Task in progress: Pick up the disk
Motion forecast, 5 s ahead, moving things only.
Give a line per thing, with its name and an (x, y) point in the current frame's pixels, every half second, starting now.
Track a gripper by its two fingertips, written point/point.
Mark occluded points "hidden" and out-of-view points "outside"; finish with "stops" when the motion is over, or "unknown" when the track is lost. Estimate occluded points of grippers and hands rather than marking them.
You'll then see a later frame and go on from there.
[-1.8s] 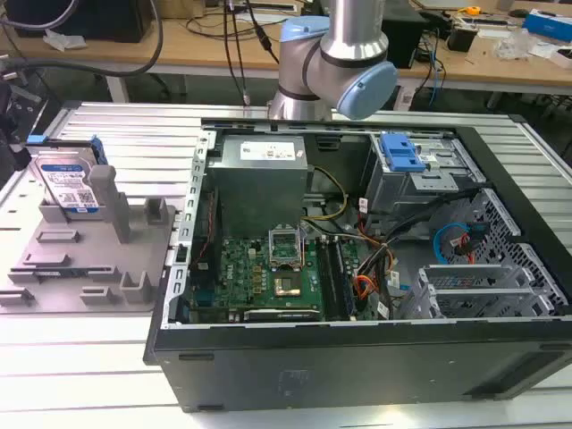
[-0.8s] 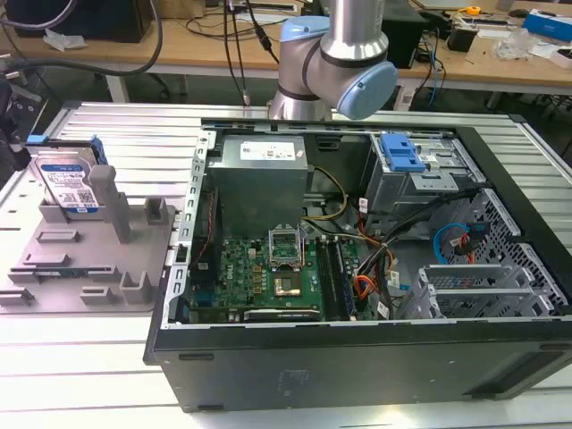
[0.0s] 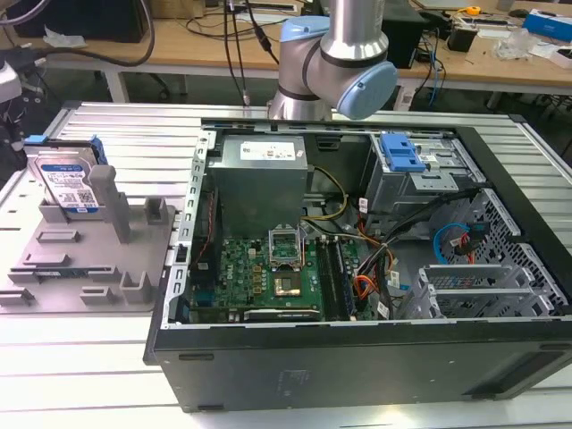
black two-finger gripper: (20, 166)/(7, 156) (20, 166)/(10, 154) (27, 162)/(17, 150) (38, 157)/(27, 145) (38, 156)/(29, 141) (39, 155)/(31, 138) (38, 154)/(33, 135) (35, 153)/(33, 133) (33, 152)/(34, 130) (30, 149)/(34, 126) (25, 143)/(35, 120)

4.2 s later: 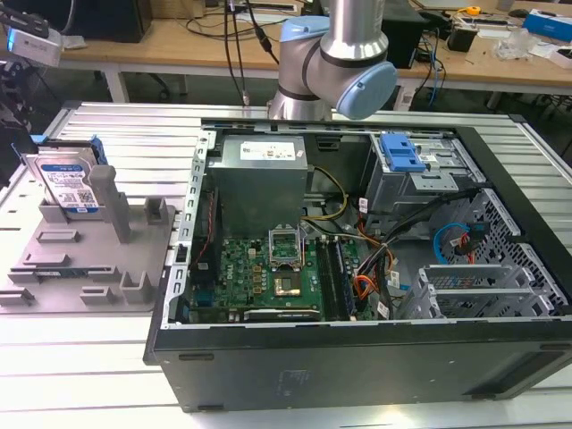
black two-finger gripper: (32, 152)/(34, 129) (28, 146)/(35, 123) (23, 141)/(36, 118) (19, 135)/(36, 113) (14, 129)/(37, 108) (14, 130)/(38, 108) (16, 136)/(38, 113) (19, 142)/(39, 118) (21, 147)/(39, 123) (24, 151)/(40, 127) (26, 154)/(42, 130)

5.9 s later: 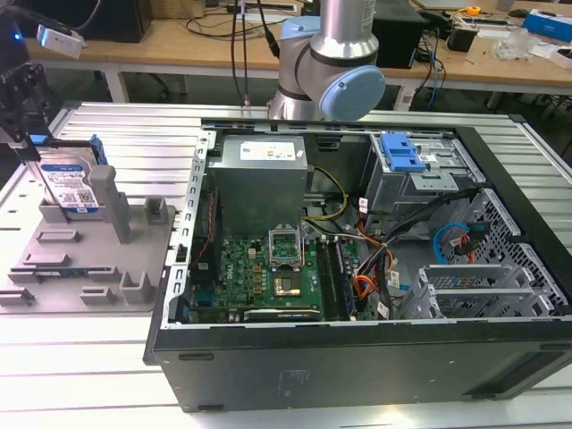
black two-finger gripper: (31, 160)/(44, 135) (33, 161)/(44, 136) (34, 163)/(45, 138) (35, 166)/(47, 140) (35, 166)/(47, 140) (35, 166)/(47, 140) (36, 166)/(45, 145) (38, 165)/(42, 153) stops

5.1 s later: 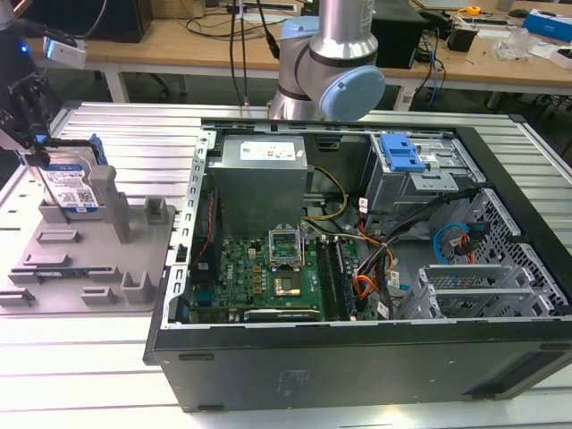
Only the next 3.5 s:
hard disk in blue caddy: (68, 178) (62, 166) (55, 151) (46, 129) (38, 110) (30, 91) (23, 72) (15, 53)
black two-finger gripper: (39, 165)/(43, 156) (32, 152)/(36, 142) (23, 134)/(27, 124) (11, 109)/(15, 100) outside outside outside outside

